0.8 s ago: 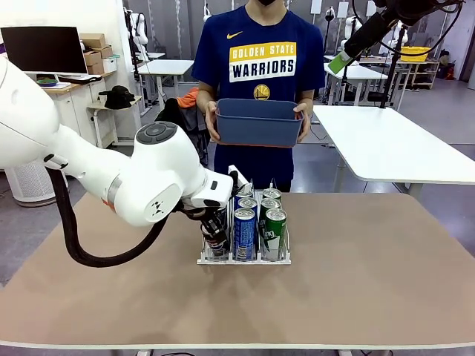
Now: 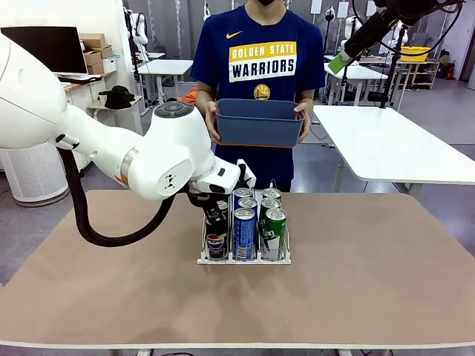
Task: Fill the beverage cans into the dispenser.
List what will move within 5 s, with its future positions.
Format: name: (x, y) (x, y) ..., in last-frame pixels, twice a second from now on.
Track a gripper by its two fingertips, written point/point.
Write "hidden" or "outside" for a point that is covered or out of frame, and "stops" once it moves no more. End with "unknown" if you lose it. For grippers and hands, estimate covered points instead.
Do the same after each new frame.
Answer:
robot's left gripper: (222, 241)/(213, 220) (220, 225)/(208, 202) (220, 222)/(207, 198) (221, 223)/(208, 199) (233, 216)/(219, 194) (199, 195)/(194, 171) (165, 157)/(160, 135) (148, 99)/(138, 82) (145, 84)/(134, 67) (145, 86)/(135, 68) (146, 80)/(134, 65)

